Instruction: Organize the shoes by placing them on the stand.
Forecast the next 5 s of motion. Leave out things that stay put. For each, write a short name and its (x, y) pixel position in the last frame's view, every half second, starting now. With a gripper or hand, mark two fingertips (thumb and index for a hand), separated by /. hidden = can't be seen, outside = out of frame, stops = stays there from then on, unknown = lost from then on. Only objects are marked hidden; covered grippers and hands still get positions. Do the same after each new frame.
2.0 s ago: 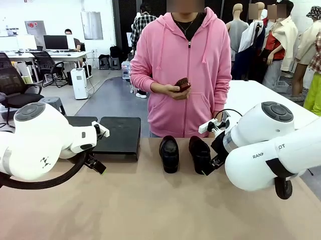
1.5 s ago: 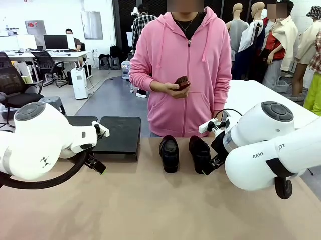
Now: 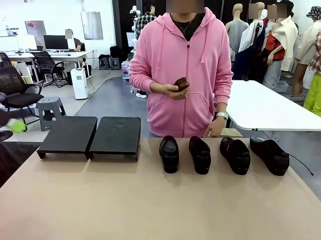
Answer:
black leather shoe: (235, 155) (235, 155) (235, 155) (232, 145) (199, 119) (186, 107) (186, 105) (189, 104) (191, 104) (196, 103) (202, 103)
brown wooden shoe brush: (181, 85) (179, 86) (177, 87) (176, 88) (168, 87) (172, 89) (179, 92) (173, 90) (166, 89) (166, 88) (170, 86)
hand on the left: (178, 88)/(189, 89) (176, 89)/(187, 90) (173, 90)/(184, 91) (172, 91)/(183, 91) (165, 90)/(176, 91) (167, 91)/(178, 90) (173, 93)/(183, 88) (168, 92)/(178, 91) (163, 90)/(173, 93) (164, 89)/(173, 93) (168, 88)/(177, 91)
hand on the right: (205, 136)/(211, 140) (221, 143)/(228, 149) (238, 150)/(245, 159) (243, 140)/(250, 155) (207, 111)/(213, 127) (193, 98)/(198, 115) (194, 95)/(198, 113) (196, 95)/(201, 113) (199, 94)/(204, 112) (204, 93)/(209, 112) (210, 93)/(216, 112)
robot's left gripper: (21, 129)/(1, 125) (5, 132)/outside (8, 132)/outside stops
robot's right gripper: outside outside outside/(314, 140) (291, 127)/(273, 132) outside (291, 136)/(271, 140) (253, 125)/(234, 130) outside (297, 136)/(278, 138) (255, 132)/(236, 132) outside/(318, 138)

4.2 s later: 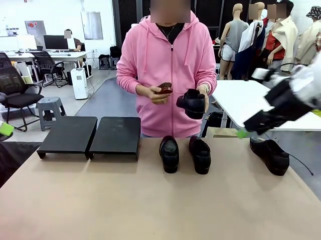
black leather shoe: (192, 104) (199, 103) (208, 111) (232, 148) (237, 157) stops
brown wooden shoe brush: (164, 89) (168, 87) (172, 86) (177, 88) (179, 89) (173, 87) (166, 85) (164, 85) hidden hidden hidden
hand on the left: (161, 89)/(171, 94) (165, 88)/(175, 92) (170, 88)/(179, 91) (175, 90)/(184, 93) (176, 91)/(186, 94) (171, 89)/(180, 92) (164, 87)/(173, 90) (162, 86)/(170, 90) (164, 88)/(172, 91) (167, 90)/(175, 93) (171, 90)/(180, 94)
hand on the right: (200, 94)/(206, 112) (207, 93)/(212, 112) (217, 101)/(222, 119) (244, 144)/(249, 156) (240, 149)/(245, 157) (201, 131)/(204, 135) (200, 137)/(204, 143) (198, 137)/(202, 143) (199, 137)/(204, 143) (201, 137)/(206, 143) (206, 135)/(210, 140)
robot's right gripper: (258, 133)/(240, 135) (285, 134)/(265, 132) outside/(319, 140) (320, 135)/(302, 130) outside outside (247, 130)/(224, 130) (200, 134)/(177, 135) (201, 139)/(178, 140) (178, 140)/(158, 138) (182, 148)/(162, 145)

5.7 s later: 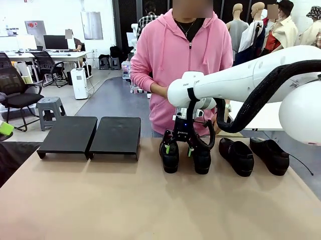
black leather shoe: (170, 155) (170, 154) (170, 153) (172, 150) (178, 169) (174, 180) (128, 202) (120, 207) (122, 207) stops
black leather shoe: (271, 155) (271, 155) (271, 155) (271, 155) (271, 155) (271, 155) (271, 155) (270, 153) (270, 150) (254, 130) hidden
hand on the left: (177, 90)/(186, 94) (178, 89)/(187, 93) (179, 88)/(188, 92) (180, 88)/(189, 92) (180, 88)/(189, 92) (180, 89)/(189, 93) (180, 89)/(189, 93) (179, 89)/(188, 92) (178, 89)/(187, 92) outside (170, 89)/(179, 92)
hand on the right: (213, 130)/(215, 135) (239, 134)/(244, 138) (265, 137)/(274, 140) (285, 146)/(293, 150) (285, 149)/(293, 161) (283, 149)/(293, 163) (281, 149)/(292, 165) (280, 146)/(291, 162) (280, 142)/(290, 157) (264, 121)/(274, 134) outside
robot's right gripper: (189, 155)/(169, 152) (184, 156)/(171, 153) (178, 159)/(176, 158) (180, 154)/(179, 153) (195, 174)/(194, 174) (196, 179)/(195, 179) (141, 210)/(140, 210) (129, 214)/(127, 214) (135, 209)/(123, 208) (170, 186)/(141, 184) (184, 187)/(151, 189)

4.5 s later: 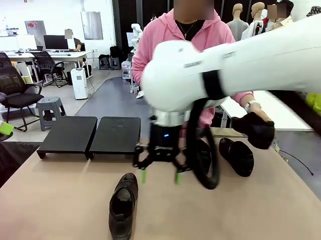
black leather shoe: (254, 130) hidden hidden (191, 109) (193, 106) (196, 107) (203, 104) (203, 102) stops
brown wooden shoe brush: hidden hidden hidden (169, 87) (171, 87) (175, 86) (188, 83) (191, 85) (192, 86) stops
hand on the left: outside (170, 89)/(179, 92) (166, 90)/(176, 93) (167, 89)/(176, 92) (170, 89)/(178, 91) (172, 88)/(181, 90) (183, 89)/(193, 84) (186, 89)/(199, 82) (184, 88)/(197, 81) stops
hand on the right: (264, 121)/(274, 134) outside outside (200, 99)/(202, 119) (202, 96)/(205, 116) (205, 97)/(208, 117) (212, 95)/(216, 115) (212, 92)/(216, 113) (215, 93)/(219, 113) stops
robot's left gripper: (8, 131)/outside (8, 131)/outside (8, 131)/outside (8, 131)/outside (8, 131)/outside (8, 131)/outside (8, 131)/outside (8, 131)/outside (79, 153)/(56, 137) (154, 156)/(124, 152) (158, 157)/(126, 153)
robot's right gripper: (170, 186)/(141, 184) (184, 187)/(151, 189) (197, 176)/(165, 176) (291, 172)/(259, 160) (290, 174)/(274, 149) (292, 176)/(273, 153) stops

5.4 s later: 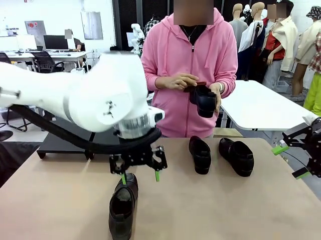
black leather shoe: (123, 206) (123, 206) (123, 206) (123, 207) (124, 208) (113, 200) (101, 192) (98, 193) (74, 179) (32, 145) (39, 141)
black leather shoe: (204, 101) (205, 101) (203, 101) (203, 100) (203, 100) (203, 99) (203, 99) (202, 98) (201, 97) (199, 97) (198, 97)
brown wooden shoe brush: (195, 86) (194, 86) (193, 86) (193, 86) (192, 86) (192, 86) (193, 86) (191, 86) (188, 85) stops
hand on the left: (185, 88)/(199, 79) (184, 88)/(199, 80) (183, 87)/(198, 78) (182, 86)/(197, 78) (181, 86)/(195, 78) (182, 87)/(196, 78) (182, 87)/(197, 77) (180, 87)/(195, 77) (178, 87)/(192, 77) stops
hand on the right: (214, 91)/(217, 111) (215, 91)/(219, 111) (213, 90)/(217, 111) (213, 90)/(217, 110) (212, 90)/(217, 110) (212, 90)/(217, 110) (213, 89)/(217, 109) (212, 88)/(217, 108) (210, 88)/(215, 107) (208, 87)/(213, 106) (208, 88)/(212, 106)
robot's left gripper: (156, 176)/(126, 177) (156, 195)/(127, 200) (148, 203)/(122, 207) (149, 207)/(128, 210) (140, 209)/(131, 210) (138, 207)/(135, 207) (125, 187)/(122, 187) (116, 186)/(113, 186) (110, 181)/(107, 181) (37, 137)/(35, 138) (51, 133)/(49, 134)

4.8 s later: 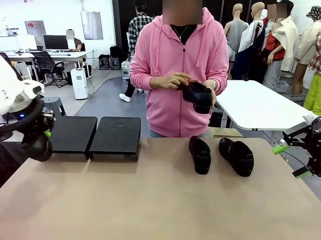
black leather shoe: (39, 141) (40, 142) (45, 121) (60, 124) stops
black leather shoe: (198, 97) (198, 97) (198, 97) (198, 97) (197, 96) (196, 95) (195, 94) (193, 93) (191, 92) (190, 91) (189, 91)
brown wooden shoe brush: (188, 85) (188, 85) (187, 85) (188, 84) (186, 84) (185, 84) (183, 84) (181, 84) (180, 83) stops
hand on the left: (178, 88)/(192, 77) (177, 88)/(190, 77) (176, 88)/(190, 77) (178, 88)/(191, 79) (176, 88)/(189, 78) (175, 87)/(188, 77) (173, 87)/(186, 76) (171, 87)/(184, 76) (170, 86)/(183, 75) (169, 86)/(181, 75) (168, 86)/(180, 75)
hand on the right: (208, 88)/(213, 106) (208, 88)/(212, 106) (208, 88)/(212, 106) (208, 88)/(212, 106) (207, 87)/(211, 106) (206, 86)/(210, 105) (205, 85)/(210, 104) (202, 84)/(208, 103) (200, 83)/(206, 102) (199, 83)/(204, 101) (198, 82)/(203, 101)
robot's left gripper: (47, 134)/(45, 135) (48, 135)/(46, 136) (52, 117)/(50, 117) (66, 119)/(64, 119) (65, 125)/(63, 125) (70, 123)/(61, 122) (67, 114)/(47, 112) (54, 109)/(38, 113) (42, 108)/(36, 130) stops

